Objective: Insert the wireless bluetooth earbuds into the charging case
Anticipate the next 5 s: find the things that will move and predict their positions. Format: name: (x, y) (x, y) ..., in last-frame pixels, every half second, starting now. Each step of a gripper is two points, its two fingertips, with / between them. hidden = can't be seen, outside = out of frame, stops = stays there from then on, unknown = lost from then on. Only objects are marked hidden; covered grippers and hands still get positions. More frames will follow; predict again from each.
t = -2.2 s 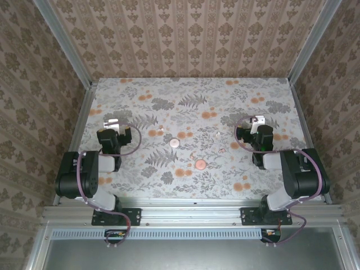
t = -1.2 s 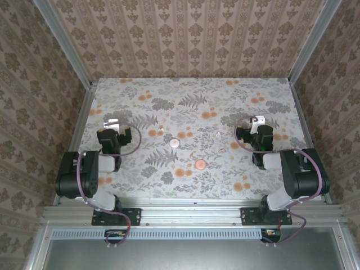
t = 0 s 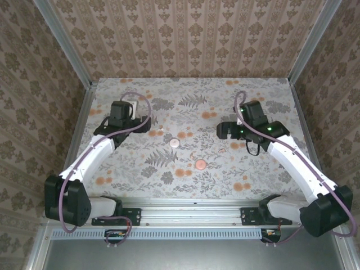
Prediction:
pink round charging case: (201, 164) (201, 164) (201, 164) (201, 164) (201, 164) (201, 158) (197, 143) (188, 132) (175, 131) (171, 132) (170, 131)
robot's left gripper: (128, 119)/(146, 120) (123, 145)/(140, 139) (121, 145)/(138, 139) (121, 147)/(137, 141) (120, 147)/(137, 140) (127, 139)/(142, 136) (148, 132)/(161, 139) (161, 135)/(171, 146) (163, 130)/(174, 141) (165, 128)/(172, 136) (167, 129)/(172, 135)
robot's right gripper: (221, 130)/(241, 130) (201, 159)/(216, 155) (196, 167)/(209, 160) (196, 168)/(207, 161) (196, 168)/(204, 162) (197, 156)/(206, 154) (195, 139)/(201, 143) (185, 127)/(189, 132) (173, 127)/(176, 131) (169, 129)/(172, 132) (168, 130)/(171, 132)

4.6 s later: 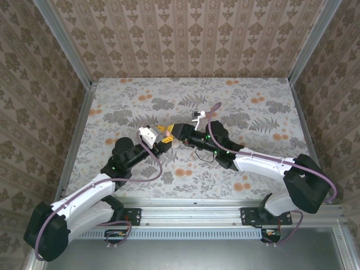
pink round charging case: (170, 132) (170, 131) (171, 131) (176, 134) (180, 136) (182, 138) (186, 142) (190, 146) (188, 149) (185, 150) (184, 149)
robot's left gripper: (165, 129)/(172, 136) (168, 131)/(172, 134) (170, 133)/(172, 135) (177, 136)/(179, 140) (180, 137)/(180, 140) (181, 139)/(182, 142) (179, 136)/(183, 149) (178, 143)/(181, 156) (181, 146)/(183, 159) (183, 147)/(184, 157) (184, 148)/(186, 156)
robot's right gripper: (169, 129)/(172, 132) (168, 129)/(172, 132) (191, 129)/(198, 123) (193, 145)/(195, 134) (187, 145)/(186, 134) (186, 142)/(185, 136) (190, 143)/(190, 141) (197, 148)/(197, 145) (193, 150)/(192, 148) (189, 152)/(188, 149) (188, 151)/(187, 149)

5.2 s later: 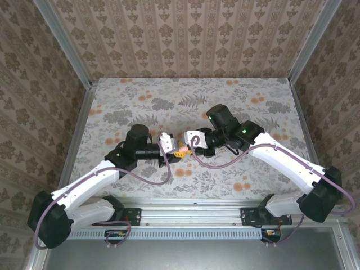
pink round charging case: (184, 149) (183, 148) (185, 147) (182, 144) (172, 142) (160, 140) (149, 139) (146, 137) stops
robot's left gripper: (185, 149)/(186, 154) (185, 149)/(185, 153) (185, 148)/(186, 152) (184, 147)/(185, 151) (167, 142)/(170, 145) (151, 139)/(154, 141) (150, 140)/(153, 142) (147, 139)/(150, 141) stops
robot's right gripper: (188, 151)/(187, 148) (186, 152)/(185, 142) (187, 148)/(187, 138) (191, 137)/(192, 127) (195, 136)/(199, 129) (200, 148)/(199, 139) (197, 154)/(192, 147) (194, 159)/(189, 153) (195, 160)/(190, 155) (199, 162)/(196, 157) (200, 160)/(197, 155)

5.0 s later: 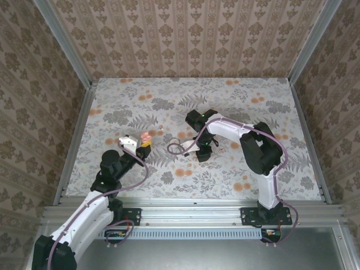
pink round charging case: (146, 137) (146, 137) (147, 138) (147, 138) (147, 138) (148, 139) (149, 140) (152, 142) (156, 144) (163, 141) (171, 137)
pink earbud: (196, 158) (196, 158) hidden hidden hidden hidden hidden hidden hidden (187, 134) (182, 133)
robot's left gripper: (147, 139)/(150, 141) (147, 140)/(150, 142) (148, 140)/(151, 142) (148, 140)/(151, 142) (148, 140)/(151, 142) (148, 140)/(151, 142) (149, 142)/(152, 144) (152, 144)/(155, 146) (157, 147)/(160, 149) (162, 145)/(164, 147) (173, 140)/(175, 143)
robot's right gripper: (200, 161)/(197, 155) (197, 153)/(195, 147) (196, 157)/(194, 151) (195, 160)/(193, 154) (197, 163)/(195, 158) (196, 161)/(195, 158) (195, 158)/(195, 155) (193, 155)/(194, 153) (190, 154)/(191, 152) (188, 143)/(189, 141) (181, 132)/(182, 129)

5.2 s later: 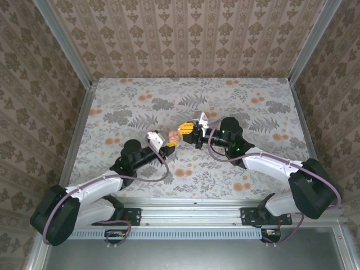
pink round charging case: (173, 136) (172, 136) (170, 136) (169, 135) (169, 135) (170, 137) (171, 138) (169, 139) (168, 138) (166, 137) (163, 136)
pink earbud: (178, 132) (174, 133) (172, 134) (170, 135) (170, 136) (171, 138) (171, 140) (170, 140) (169, 140) (166, 138) (163, 138)
robot's left gripper: (174, 138)/(177, 141) (174, 138)/(176, 141) (172, 137)/(174, 140) (171, 137)/(174, 141) (170, 137)/(173, 140) (170, 138)/(173, 141) (172, 142)/(175, 145) (171, 142)/(174, 145) (168, 140)/(171, 143) (166, 139)/(169, 141) (163, 139)/(166, 141)
robot's right gripper: (178, 131)/(179, 129) (173, 132)/(174, 130) (172, 134)/(173, 131) (170, 137)/(171, 134) (169, 140)/(170, 134) (184, 138)/(186, 131) (195, 143)/(199, 139) (212, 134)/(218, 135) (223, 135)/(229, 140) (228, 142)/(232, 148) (223, 145)/(227, 151)

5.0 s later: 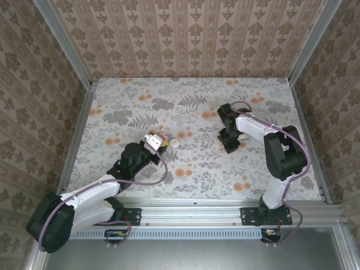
pink round charging case: (163, 136) (160, 138) (160, 138) (160, 138) (160, 138) (157, 140) (157, 142) (158, 144) (161, 143) (168, 142) (176, 134)
pink earbud: (163, 138) hidden hidden hidden hidden (157, 142) (157, 144) (158, 145) (162, 145) (168, 144) (176, 136)
robot's left gripper: (163, 139)/(166, 141) (161, 141)/(164, 143) (161, 141)/(164, 143) (161, 141)/(164, 143) (161, 141)/(164, 144) (157, 141)/(161, 143) (155, 144)/(158, 146) (158, 147)/(161, 149) (160, 145)/(163, 148) (168, 147)/(170, 150) (177, 137)/(179, 140)
robot's right gripper: (223, 145)/(227, 151) (221, 147)/(224, 152) (221, 147)/(224, 153) (222, 149)/(224, 153) (223, 149)/(224, 152) (225, 146)/(226, 148) (224, 146)/(226, 149) (225, 149)/(227, 151) (221, 146)/(223, 148) (216, 131)/(218, 133) (208, 118)/(210, 118)

